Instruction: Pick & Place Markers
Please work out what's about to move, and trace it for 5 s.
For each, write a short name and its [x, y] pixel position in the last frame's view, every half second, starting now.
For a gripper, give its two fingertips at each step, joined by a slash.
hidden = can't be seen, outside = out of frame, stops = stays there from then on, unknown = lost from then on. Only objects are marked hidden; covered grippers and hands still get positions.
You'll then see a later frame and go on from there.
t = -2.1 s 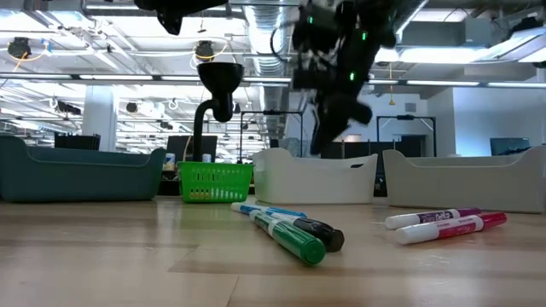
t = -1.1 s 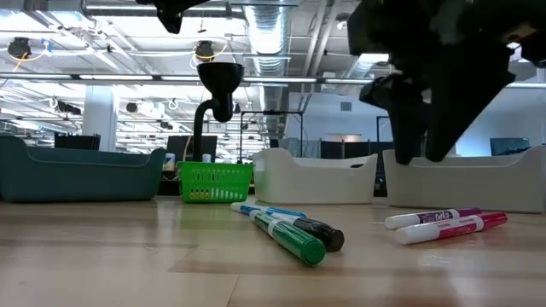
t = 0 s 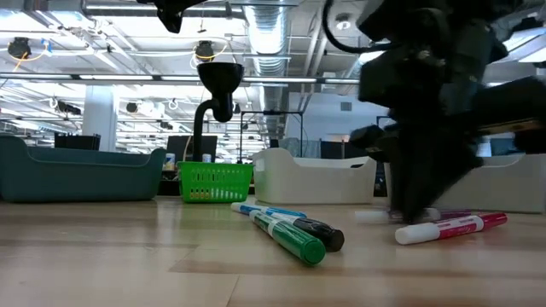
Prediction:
purple marker: [413, 216] [317, 119] hidden hidden hidden hidden hidden hidden hidden hidden hidden
red marker: [450, 228] [450, 228] [450, 228] [450, 228] [450, 228] [450, 228] [449, 228] [423, 204] [344, 117] [338, 126] hidden
robot's left gripper: outside outside outside outside outside [268, 18]/[262, 6] [288, 8]/outside [286, 5]/outside [286, 6]/outside [285, 9]/outside [285, 15]/[284, 2]
robot's right gripper: [397, 219]/[394, 219] [291, 120]/[291, 119] [305, 177]/[304, 175] [306, 192]/[303, 188] [335, 138]/[326, 133] [476, 143]/[451, 141] [473, 154]/[445, 156] [451, 261]/[430, 254] [336, 108]/[334, 108] [323, 136]/[323, 135] [315, 187]/[314, 185]

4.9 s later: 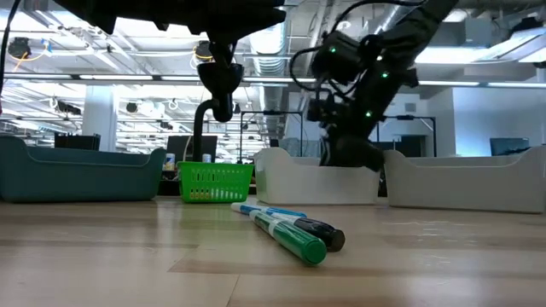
blue marker: [269, 212] [269, 212] [269, 212] [269, 212] [269, 212] [276, 210] [284, 139] hidden hidden hidden hidden
robot's left gripper: [285, 14]/[284, 1] [284, 18]/[283, 6] [278, 18]/[273, 3] [291, 108]/[287, 100] [262, 191]/[255, 191] [258, 214]/[254, 215] [272, 154]/[273, 153] [291, 118]/[292, 117] [291, 170]/[294, 169] [302, 104]/[306, 101] [295, 22]/[290, 8]
robot's right gripper: [317, 182]/[316, 180] [315, 173]/[313, 169] [368, 77]/[364, 82] [394, 88]/[382, 93] [376, 91]/[367, 96] [377, 91]/[368, 96] [377, 91]/[369, 98] [374, 102]/[367, 108] [369, 106]/[363, 111] [368, 104]/[363, 110] [370, 82]/[365, 93]

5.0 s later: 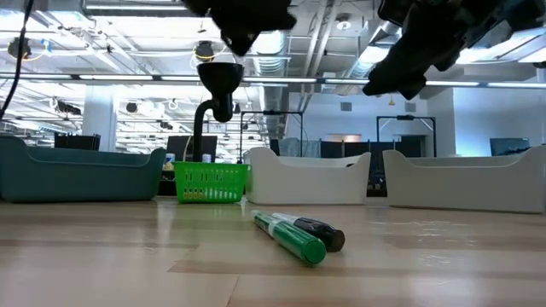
green marker: [288, 237] [295, 233] [302, 229] [303, 221] [317, 115] hidden hidden hidden hidden hidden hidden
black marker: [308, 230] [315, 228] [321, 226] [334, 216] [356, 216] [356, 216] [356, 216] [356, 216] [337, 203] [291, 172] [228, 118]
robot's left gripper: [295, 22]/[290, 8] [287, 165]/[276, 161] [260, 220]/[244, 224] [230, 245]/[226, 247] [274, 134]/[274, 134] [282, 104]/[282, 104] [279, 138]/[279, 138] [270, 44]/[270, 44] [234, 39]/[234, 38] [233, 14]/[233, 14] outside
robot's right gripper: [370, 82]/[365, 93] [369, 75]/[364, 87] [369, 76]/[364, 88] [370, 77]/[365, 88] [371, 79]/[366, 91] [370, 86]/[365, 97] [363, 109]/[361, 116] [336, 171]/[334, 174] [326, 220]/[330, 217] [302, 213]/[303, 213] [199, 87]/[202, 87]

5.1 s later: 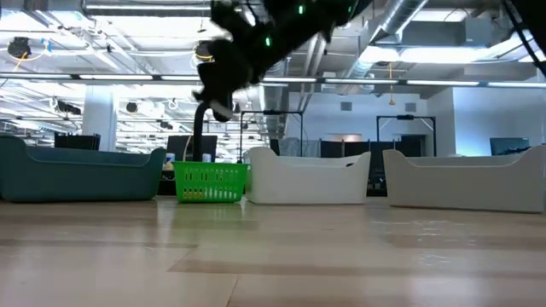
black marker: [213, 104] [200, 150] [199, 172] [202, 188] [203, 194] stops
robot's left gripper: outside outside outside outside outside outside [115, 5]/[114, 5] [115, 7]/[115, 6] [121, 30]/[121, 30] [131, 65]/[131, 65] [127, 28]/[127, 28]
robot's right gripper: [197, 93]/[199, 92] [188, 151]/[190, 150] [202, 115]/[207, 112] outside outside/[410, 5] [449, 26]/[443, 33] [444, 49]/[438, 56] [438, 57]/[432, 64] [436, 66]/[430, 71] stops

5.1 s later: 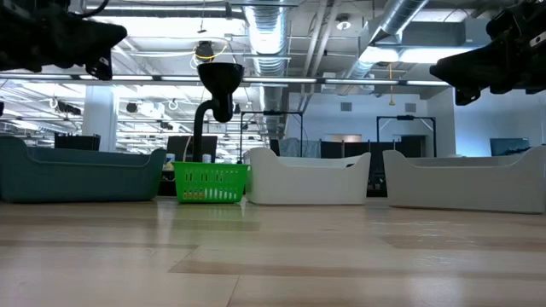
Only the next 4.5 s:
robot's left gripper: [125, 31]/[125, 31] [127, 47]/[127, 47] [127, 46]/[127, 46] stops

